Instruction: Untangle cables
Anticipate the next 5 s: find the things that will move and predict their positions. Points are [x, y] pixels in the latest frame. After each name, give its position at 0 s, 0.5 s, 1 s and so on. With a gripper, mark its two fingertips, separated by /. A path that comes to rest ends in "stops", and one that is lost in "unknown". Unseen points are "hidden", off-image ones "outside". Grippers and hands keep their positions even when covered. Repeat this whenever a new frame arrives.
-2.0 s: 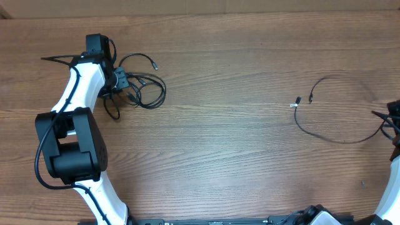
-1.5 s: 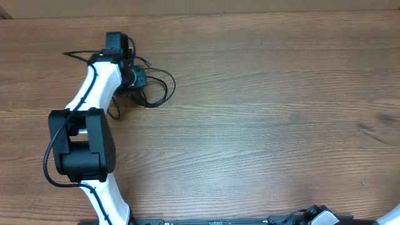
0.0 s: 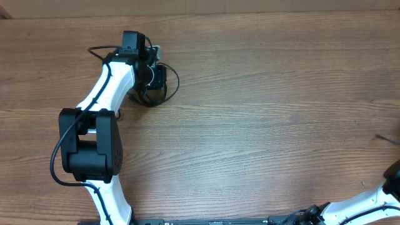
thin black cable with white tag: [391, 142] [387, 153] [385, 159] hidden hidden hidden [385, 159] stops
black cable with dark plugs: [156, 86] [165, 87] [173, 85] [191, 84] [219, 86] [208, 86] [208, 86] [208, 86] [204, 85] [203, 84] [215, 84]
long black cable with silver plugs: [143, 91] [147, 90] [154, 89] [172, 88] [195, 86] [184, 86] [184, 86] [182, 83] [176, 83] [174, 82] [170, 84]
robot's left gripper: [166, 83]/[167, 83] [195, 84]/[195, 84] [222, 73]/[222, 73] [247, 37]/[247, 38] [263, 43]/[270, 47] [175, 59]/[202, 53] [155, 85]/[183, 79] [165, 85]/[168, 84] [153, 87]/[153, 87] [145, 86]/[145, 86] [143, 89]/[143, 89]
robot's right gripper: outside outside [329, 66]/[348, 91] [300, 64]/[319, 86] [322, 73]/[339, 97] [307, 69]/[326, 91] [279, 63]/[301, 81] [258, 57]/[280, 71] [231, 75]/[253, 76] [226, 78]/[246, 74] [243, 75]/[243, 75]

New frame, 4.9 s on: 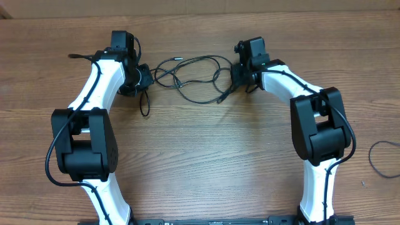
black cable with dark plugs: [203, 80] [262, 99] [296, 102] [261, 102] [249, 104] [249, 104] [249, 104] [237, 96] [225, 88] [212, 90] [210, 87]
long black cable with silver plugs: [173, 81] [157, 97] [200, 112] [161, 109] [172, 102] [191, 112] [197, 112] [188, 98] [179, 84] [169, 78] [165, 78]
robot's left gripper: [145, 87]/[145, 87] [96, 105]/[96, 105] [80, 108]/[80, 108] [19, 102]/[19, 102] [111, 60]/[112, 59] [183, 74]/[211, 73] [200, 91]/[210, 85] [198, 77]/[198, 77] [197, 37]/[197, 37] [192, 21]/[192, 21] [176, 20]/[177, 20]
robot's right gripper: [239, 74]/[239, 74] [311, 84]/[311, 84] [339, 91]/[339, 91] outside [352, 20]/[379, 41] [345, 24]/[372, 45] [342, 32]/[369, 52] [291, 63]/[311, 78] [228, 90]/[248, 98] [199, 103]/[215, 101] [219, 78]/[237, 75]

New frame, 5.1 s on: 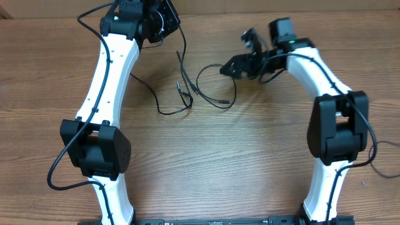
black cable with dark plugs: [210, 86] [210, 86] [226, 85] [239, 84] [269, 89] [264, 87] [256, 91] [252, 92] [294, 80] [381, 75] [386, 85]
long black cable with silver plugs: [164, 77] [164, 77] [150, 78] [140, 79] [108, 93] [117, 101] [114, 103] [114, 103] [112, 104] [115, 104] [116, 104]
robot's left gripper: [176, 20]/[177, 20] [176, 20]/[176, 20] [145, 14]/[145, 14] [93, 43]/[93, 43] [66, 62]/[67, 62] [99, 59]/[99, 59] [107, 68]/[108, 68] [108, 70]/[108, 70] [108, 72]/[108, 72] [119, 69]/[119, 69] [122, 69]/[122, 68]
robot's right gripper: [223, 70]/[237, 66] [200, 102]/[208, 88] [237, 101]/[237, 101] [285, 91]/[285, 91] [330, 101]/[330, 101] [271, 88]/[272, 88] [234, 85]/[259, 79] [239, 94]/[249, 93] [294, 74]/[295, 74] [385, 65]/[386, 65] [388, 70]/outside

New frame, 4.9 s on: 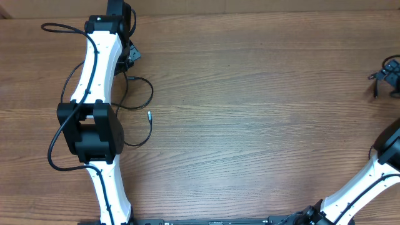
black cable with dark plugs: [386, 84] [386, 89] [371, 106] stops
long black cable with silver plugs: [116, 104] [116, 104] [116, 104] [113, 101] [114, 100] [115, 100] [125, 88] [219, 88] [217, 86] [217, 86] [235, 78]
robot's left gripper: [122, 69]/[122, 68] [122, 69]/[122, 69] [123, 70]/[126, 69] [118, 70]/[131, 64] [95, 90]/[122, 76] [112, 113]/[131, 96] [140, 92]/[140, 92] [210, 94]/[217, 94] [154, 61]/[183, 52] [115, 73]/[140, 56] [115, 74]/[140, 56]
robot's right gripper: [384, 74]/outside [367, 81]/[384, 108] [377, 49]/[363, 77] [317, 51]/[329, 77] [257, 53]/[281, 66] [259, 55]/[283, 67] [262, 56]/[286, 68] [282, 64]/[307, 78] [236, 70]/[262, 76] [213, 115]/[232, 112] [236, 97]/[236, 97]

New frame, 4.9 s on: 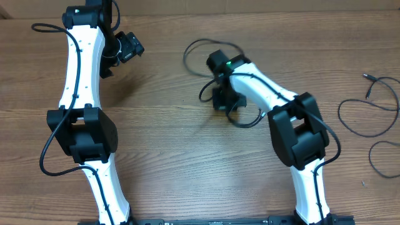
long black cable with silver plugs: [224, 84] [277, 57] [311, 41] [316, 42] [316, 39] [314, 39] [311, 41] [309, 43] stops
robot's left gripper: [115, 74]/[139, 56] [115, 74]/[140, 56] [115, 75]/[140, 57] [115, 75]/[140, 57] [118, 70]/[145, 55] [123, 66]/[152, 56] [123, 61]/[152, 52] stops
robot's right gripper: [229, 108]/[229, 108] [282, 56]/[282, 56] [303, 42]/[303, 42] [320, 47]/[320, 47] [335, 37]/[335, 37] [354, 44]/[354, 44] [341, 35]/[341, 35] [292, 21]/[292, 22] [274, 7]/[292, 29] [313, 33]/[345, 56] [346, 118]/[381, 139]

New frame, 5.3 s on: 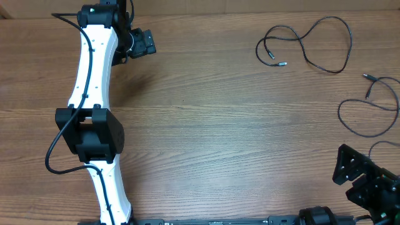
robot's left gripper: [123, 61]/[152, 52] [123, 61]/[152, 52] [123, 61]/[152, 52] [123, 61]/[152, 52] [123, 61]/[152, 52] [123, 61]/[152, 52] [123, 61]/[152, 52] [123, 61]/[152, 52] [124, 61]/[152, 51] [118, 43]/[151, 34] [96, 78]/[133, 68]
robot's right gripper: [344, 148]/[381, 170] [347, 132]/[378, 156] [343, 132]/[379, 146] [320, 119]/[353, 127] [310, 121]/[340, 128] [306, 122]/[337, 128] [303, 123]/[337, 127] stops

